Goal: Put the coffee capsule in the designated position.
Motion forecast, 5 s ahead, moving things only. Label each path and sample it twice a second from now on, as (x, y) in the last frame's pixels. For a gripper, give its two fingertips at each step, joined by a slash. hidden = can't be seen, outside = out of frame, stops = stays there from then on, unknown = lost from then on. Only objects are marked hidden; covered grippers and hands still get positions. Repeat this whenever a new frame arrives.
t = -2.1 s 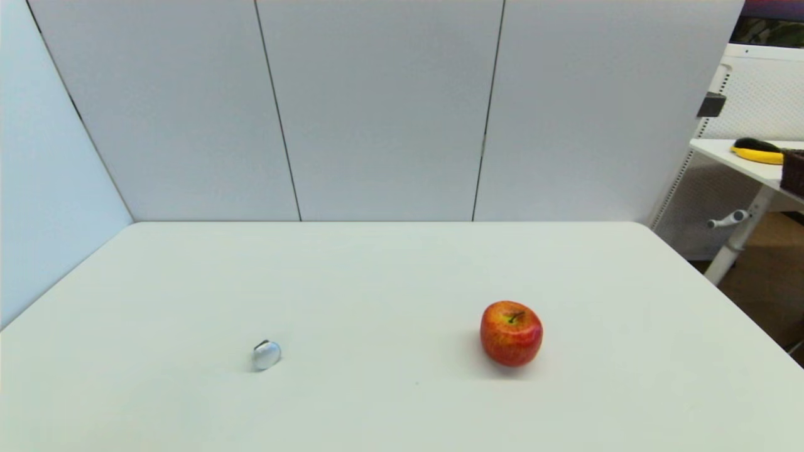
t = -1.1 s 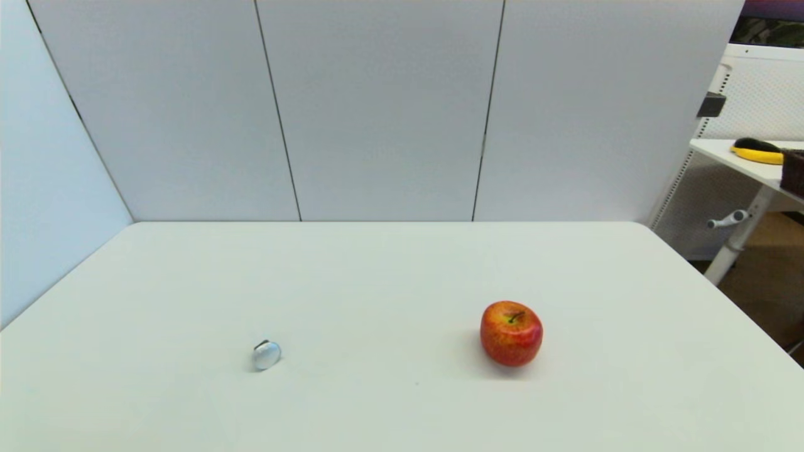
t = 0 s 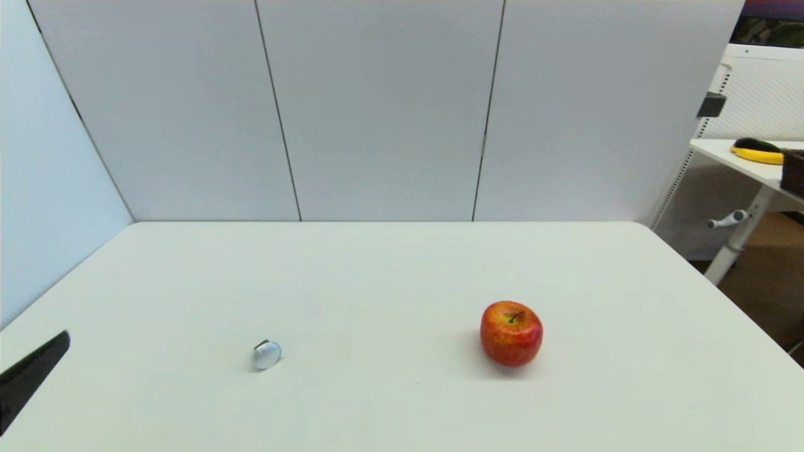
robot's left gripper: outside/(70, 331) (143, 259)/(182, 318) (167, 282)/(187, 335) (183, 297)/(199, 346) (199, 298)/(230, 335) (225, 295)/(257, 332) (233, 309)/(261, 349) (244, 314)/(268, 356) (255, 323)/(278, 368) (259, 327)/(282, 373) (265, 339)/(276, 362)

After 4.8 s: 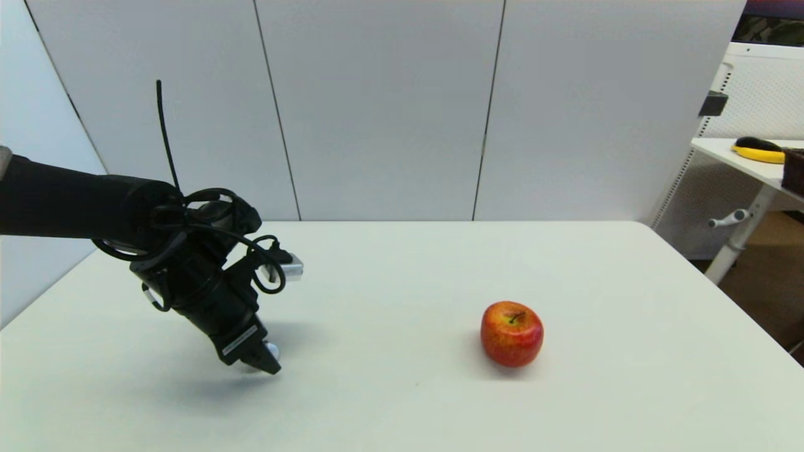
silver coffee capsule: (266, 354) (264, 353) (284, 308) (363, 301) (424, 317) (445, 332) hidden (452, 342) stops
robot's left gripper: (262, 335)/(278, 367) (267, 346)/(272, 356) (282, 303)/(288, 313) (362, 290)/(369, 300) (426, 307)/(434, 318) (457, 325)/(465, 336) (454, 322)/(475, 349) (434, 303)/(468, 345) (300, 288)/(340, 336) (126, 296)/(190, 334) (24, 377)/(108, 397)

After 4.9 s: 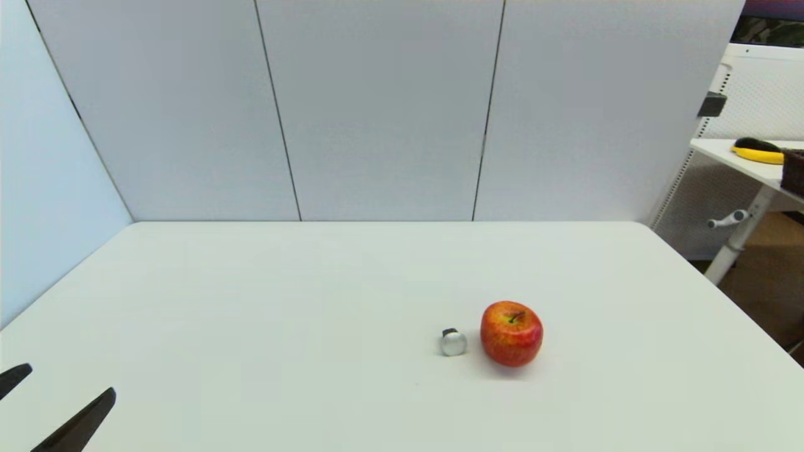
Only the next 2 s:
robot's left gripper: (33, 365)/(116, 386) outside outside stops

